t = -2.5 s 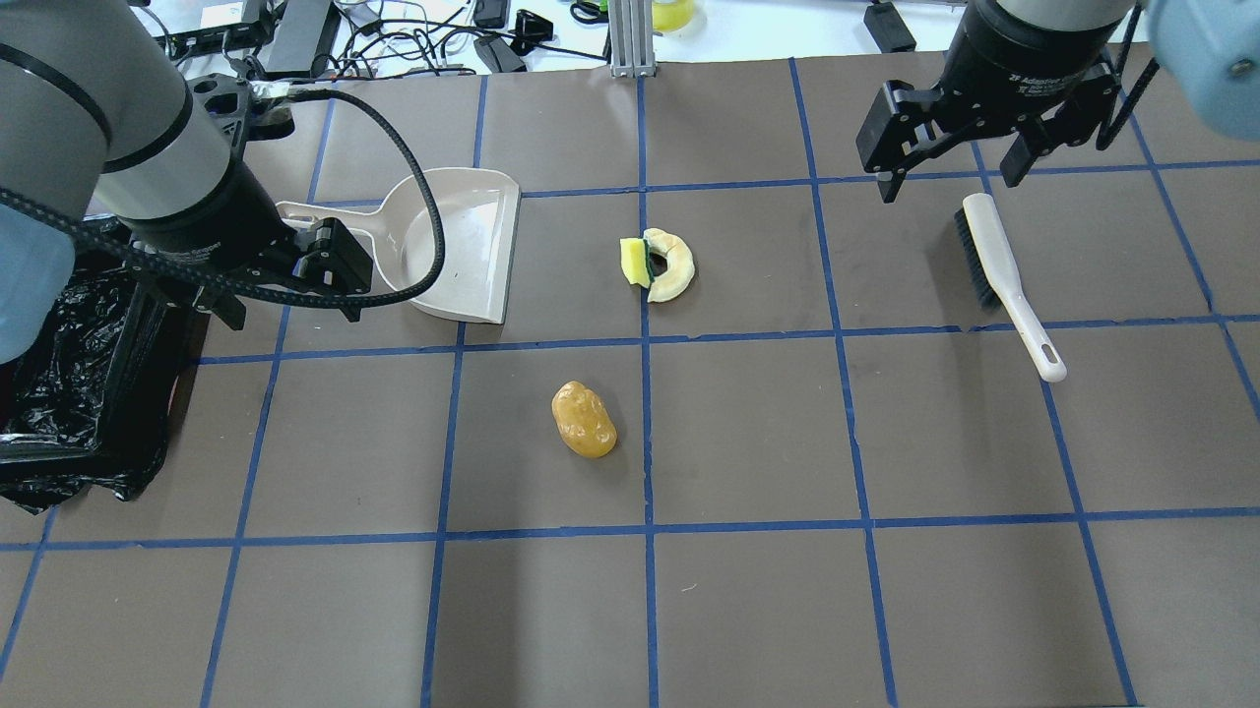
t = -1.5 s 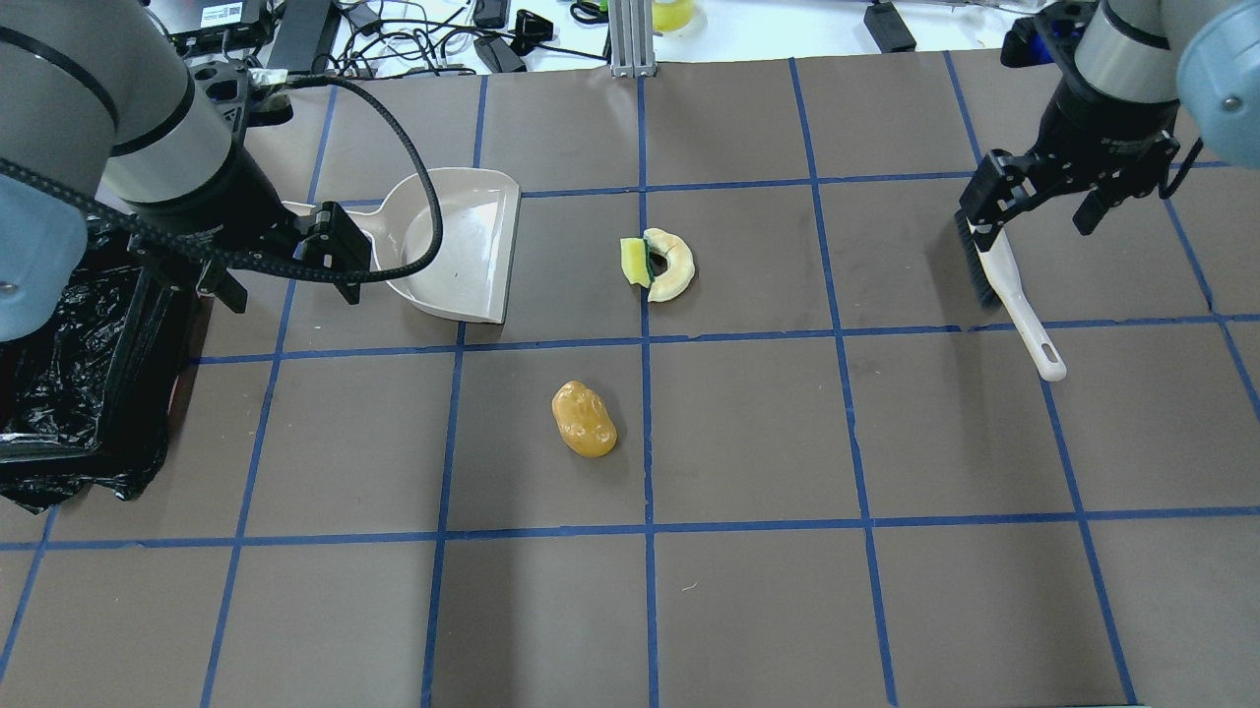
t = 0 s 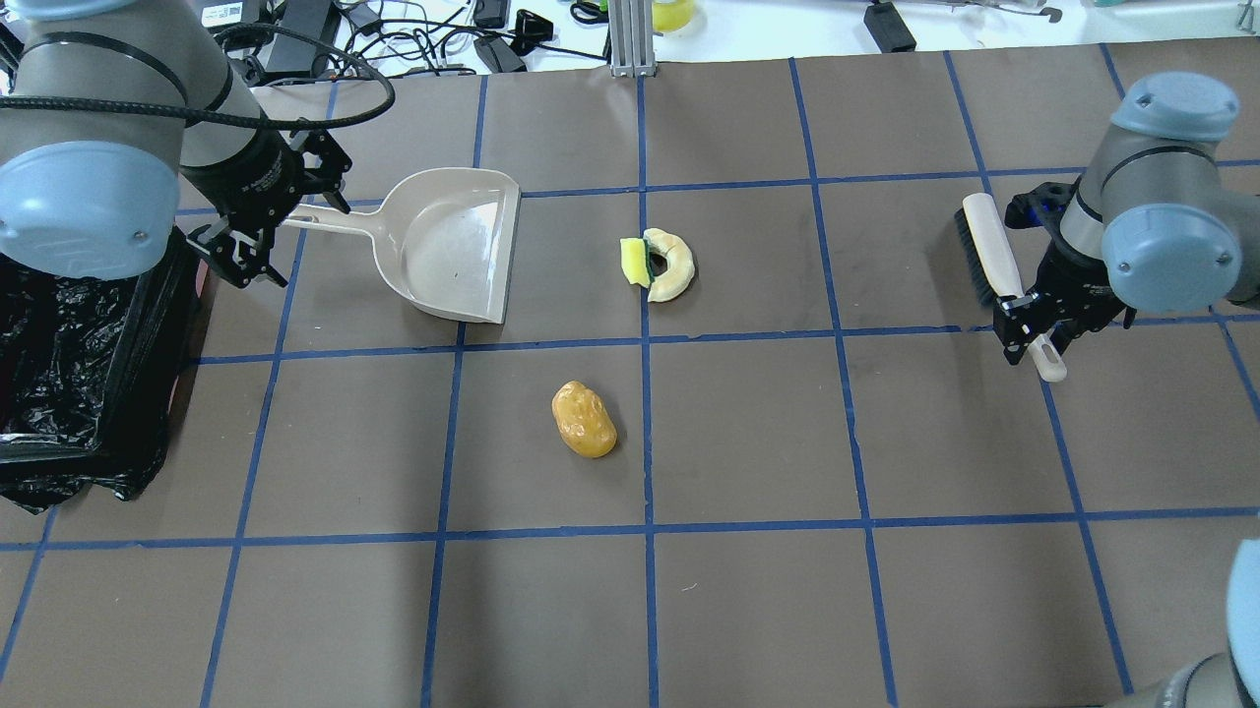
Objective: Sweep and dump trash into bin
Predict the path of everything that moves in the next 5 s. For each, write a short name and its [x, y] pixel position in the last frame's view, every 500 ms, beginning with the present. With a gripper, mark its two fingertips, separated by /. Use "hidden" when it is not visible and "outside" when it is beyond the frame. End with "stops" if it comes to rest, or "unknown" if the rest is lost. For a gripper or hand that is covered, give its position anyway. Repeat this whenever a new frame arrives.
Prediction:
white hand brush with black bristles: [1006, 279] [999, 276] [990, 246] [890, 240] [823, 246] [778, 254] [743, 260] [734, 268] [697, 285] [633, 268] [568, 248]
yellow and green sponge: [640, 262] [640, 262] [640, 262] [640, 262] [640, 262] [640, 262] [640, 262] [640, 262] [640, 262] [582, 258] [517, 241]
pale curved bread piece: [671, 265] [671, 265] [671, 265] [671, 265] [671, 265] [670, 265] [669, 265] [669, 265] [666, 264] [603, 257] [555, 252]
robot's left gripper: [284, 280]/[340, 213] [292, 255]/[321, 184] [319, 239]/[336, 172] [332, 239]/[346, 178] [324, 257]/[338, 200] [329, 252]/[338, 206] [319, 227]/[323, 206] [327, 226]/[332, 205] [339, 226]/[344, 205] stops
robot's right gripper: [1009, 359]/[1053, 353] [1022, 355]/[1044, 352] [1017, 326]/[1039, 323] [893, 312]/[916, 311] [788, 322]/[811, 322] [747, 331]/[770, 331] [742, 331]/[765, 331] [732, 340]/[755, 340] [696, 360]/[717, 361] [632, 338]/[653, 341] [547, 316]/[567, 321]

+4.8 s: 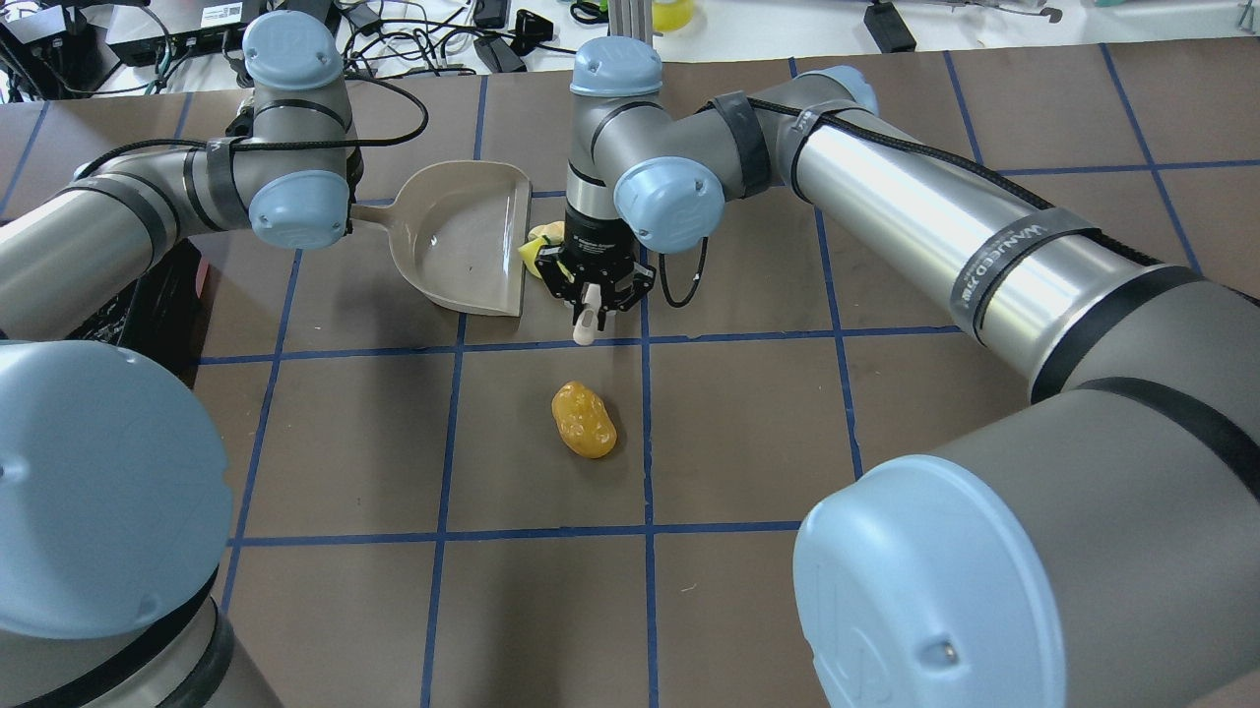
beige dustpan: [445, 234] [445, 234] [446, 236] [446, 239] [447, 268] [447, 327] [447, 371] stops
white hand brush with black bristles: [591, 252] [533, 243] [549, 247] [573, 253] [637, 318] [672, 425] [642, 494] [611, 515] [567, 491] [512, 447] [501, 407]
yellow and green sponge: [538, 256] [487, 218] [471, 213] [458, 211] [451, 237] [450, 295] [450, 338] [453, 348] [445, 350] [429, 354] [422, 353]
pale curved bread piece: [555, 252] hidden hidden hidden [475, 253] [476, 309] [476, 352] [478, 362] hidden hidden hidden
robot's left gripper: [345, 232]/[348, 211] [345, 232]/[348, 211] [345, 232]/[349, 211] [345, 230]/[348, 209] [343, 258]/[347, 236] [339, 323]/[345, 301] [334, 371]/[340, 347] [338, 387]/[342, 364] stops
robot's right gripper: [582, 322]/[602, 326] [493, 308]/[513, 314] [463, 299]/[484, 305] [543, 314]/[566, 316] [649, 397]/[674, 397] [682, 500]/[708, 503] [630, 570]/[655, 577] [590, 586]/[614, 594] [545, 551]/[567, 558] [471, 489]/[494, 493] [471, 485]/[494, 487]

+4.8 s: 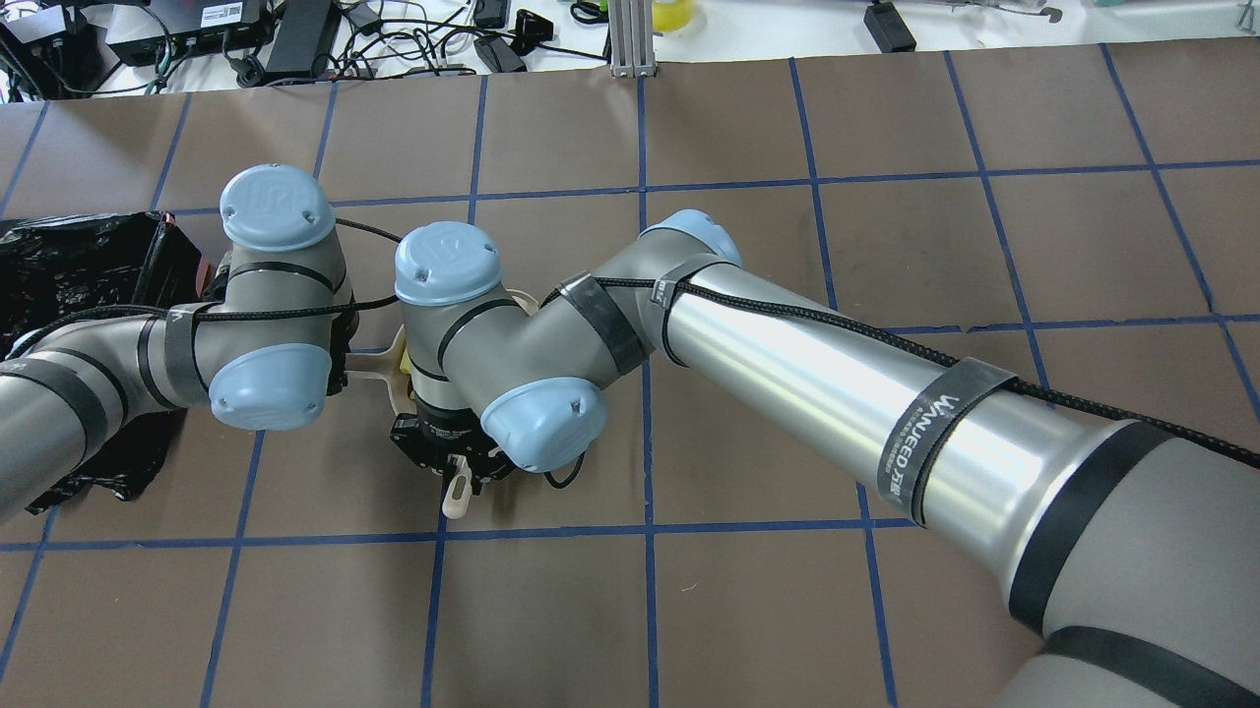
beige dustpan: [451, 380] [456, 370] [456, 358] [399, 312] [314, 278] [119, 307] [22, 332] [15, 315] [12, 283] [15, 285] [14, 273]
white hand brush with black bristles: [478, 421] [534, 386] [598, 347] [769, 262] [925, 192] [993, 207] [1019, 239] [1021, 250] stops
yellow and green sponge: [419, 356] [427, 348] [428, 336] [369, 288] [284, 249] [142, 252] hidden hidden hidden hidden [31, 362]
pale curved bread piece: hidden hidden [450, 350] [394, 306] [312, 272] [167, 283] hidden hidden hidden [26, 309] [91, 372]
orange-yellow potato-like lump: hidden hidden [490, 309] [439, 262] [363, 225] [168, 256] [30, 296] [13, 298] [48, 341] [94, 395] [94, 395]
robot's left gripper: [340, 384]/[343, 361] [342, 378]/[345, 355] [353, 371]/[356, 348] [338, 328]/[341, 305] [197, 275]/[207, 251] outside outside outside outside outside outside
robot's right gripper: [456, 484]/[478, 488] [508, 478]/[531, 478] [617, 408]/[640, 406] [795, 310]/[818, 308] [940, 268]/[963, 266] [1015, 286]/[1037, 284] [1037, 316]/[1059, 314] [1043, 323]/[1064, 321] [1032, 327]/[1067, 324] [1027, 318]/[1073, 313] [1030, 233]/[1113, 226]

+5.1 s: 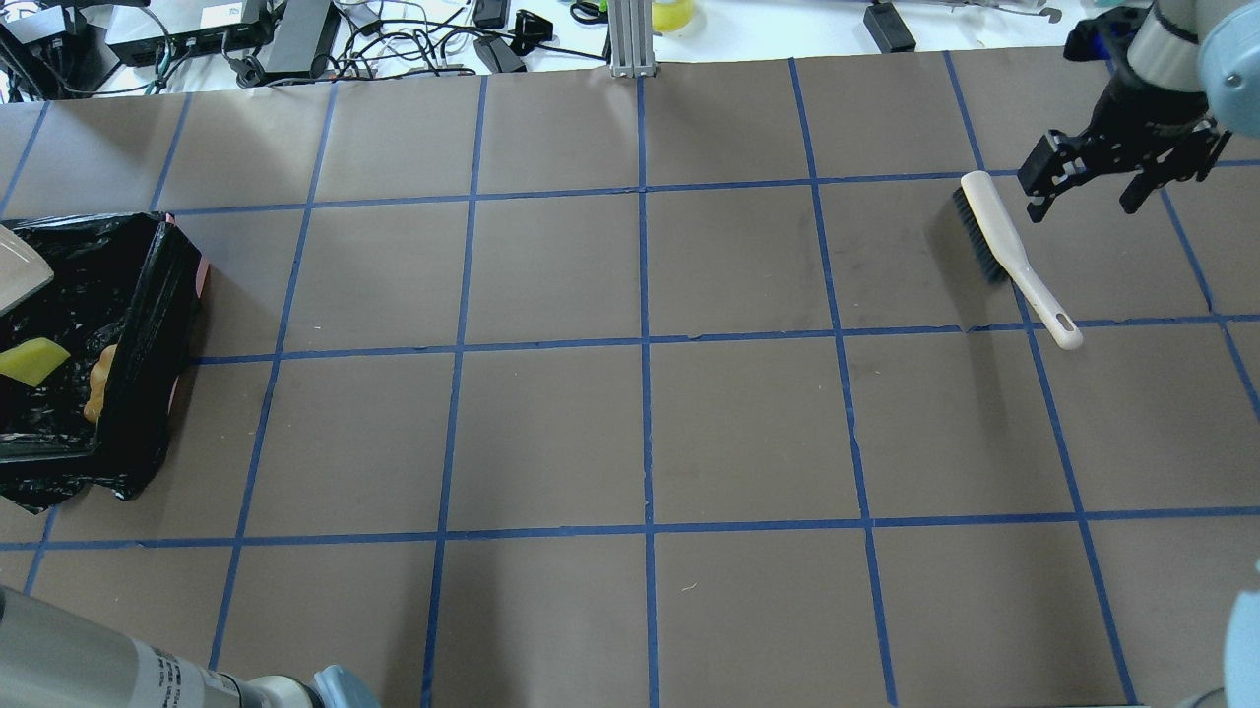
beige dustpan: [14, 271] [37, 243] [81, 232] [263, 223] [356, 220] [397, 220] [422, 226] [427, 233] stops
robot's left gripper: outside outside outside/[11, 124] [173, 200]/[183, 177] [275, 221]/[282, 199] [305, 221]/[310, 200] [325, 230]/[329, 210] [327, 234]/[332, 214] [320, 236]/[325, 215] [309, 245]/[319, 200] [308, 201]/[335, 149]
robot's right gripper: [1034, 219]/[1120, 212] [1017, 184]/[1123, 177] [880, 212]/[993, 205] [842, 226]/[952, 220] stops

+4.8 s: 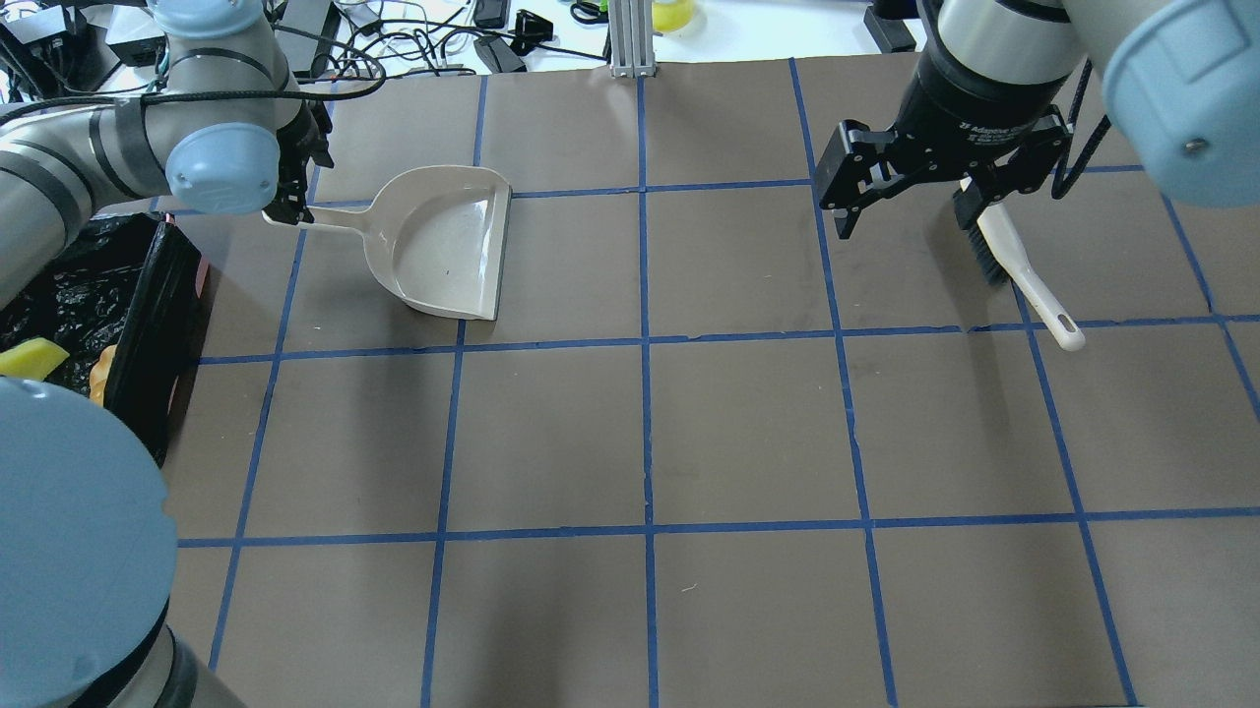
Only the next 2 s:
robot's left gripper: [307, 220]/[325, 170] [314, 195]/[362, 135] [312, 183]/[388, 137] [285, 233]/[381, 214] [269, 262]/[370, 258]

